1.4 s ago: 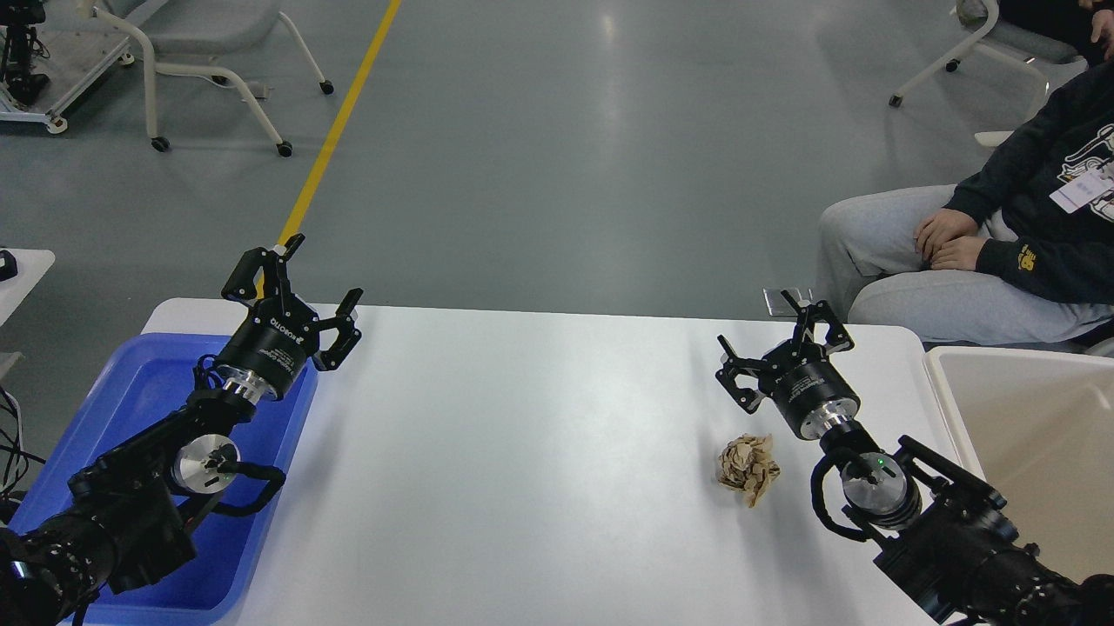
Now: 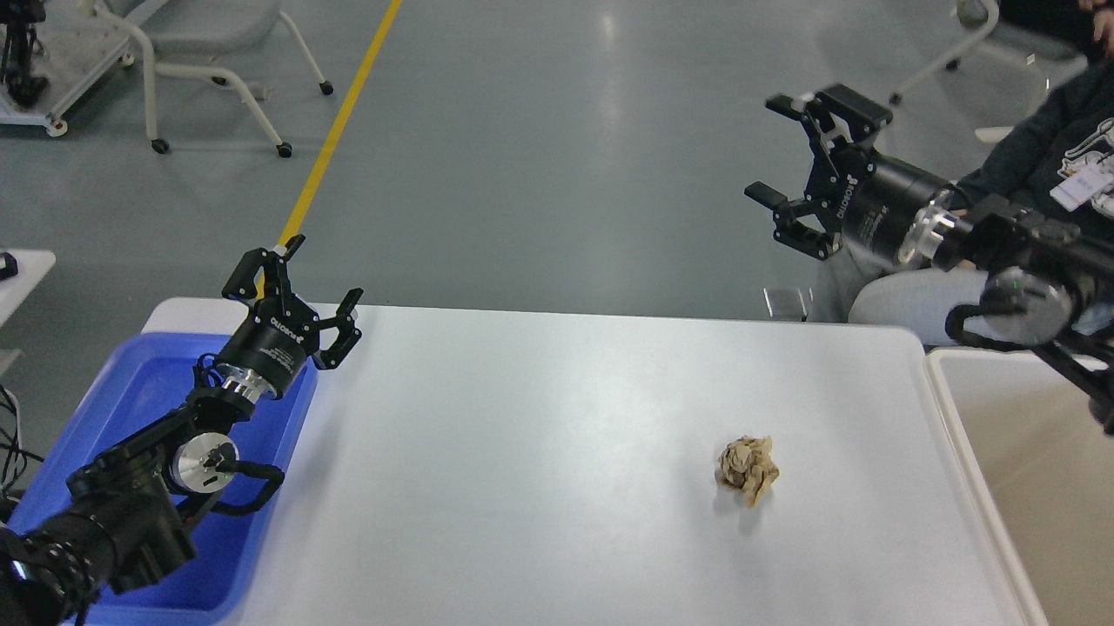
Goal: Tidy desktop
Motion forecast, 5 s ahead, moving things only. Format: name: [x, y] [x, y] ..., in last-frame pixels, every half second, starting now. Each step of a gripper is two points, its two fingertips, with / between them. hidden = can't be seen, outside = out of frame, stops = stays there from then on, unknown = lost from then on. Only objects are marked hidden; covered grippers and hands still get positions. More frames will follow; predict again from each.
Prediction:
crumpled brown paper ball: [748, 468] [748, 468] [748, 468] [748, 468] [748, 468] [748, 468] [748, 468] [746, 466] [757, 425] [813, 308] [976, 215]
robot's right gripper: [777, 88]/[756, 170] [716, 218]/[769, 234] [679, 315]/[736, 303] [683, 384]/[737, 368] [695, 430]/[748, 415] [700, 439]/[753, 424] [702, 444]/[738, 433] [725, 449]/[725, 449] [740, 409]/[740, 409] [805, 269]/[805, 269] [971, 184]/[971, 184]

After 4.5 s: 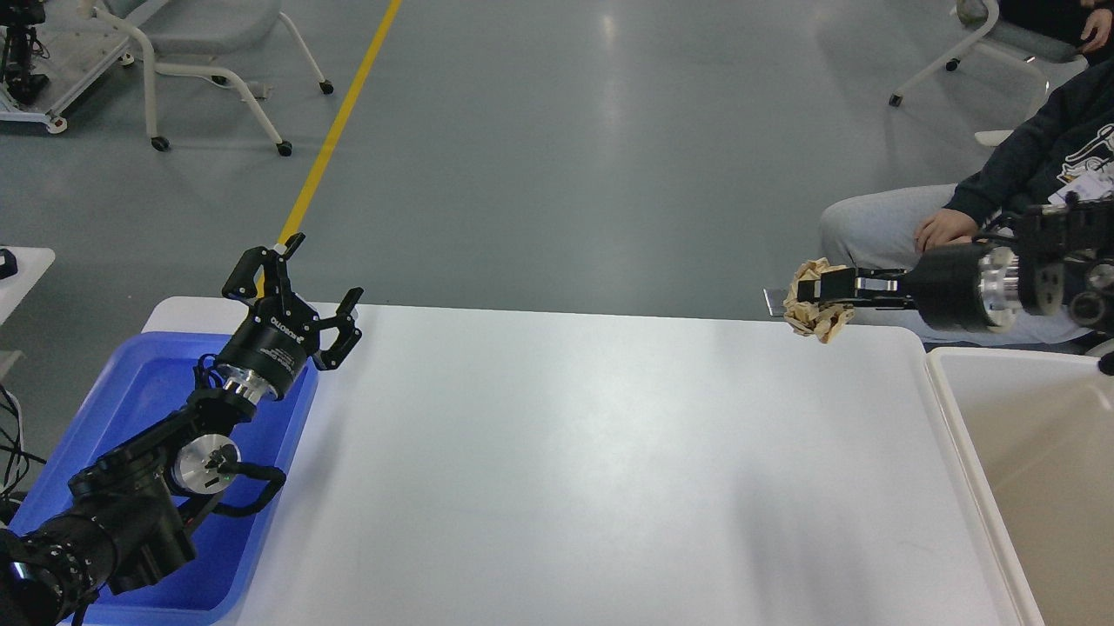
crumpled brown paper ball: [816, 301] [985, 210] hidden hidden [1102, 450] [1108, 468] hidden hidden hidden hidden hidden
robot's right gripper: [810, 264]/[810, 264] [983, 181]/[983, 181] outside outside outside outside outside outside/[1063, 408] [1045, 172]/[960, 220] [842, 106]/[766, 154] [742, 180]/[682, 229]

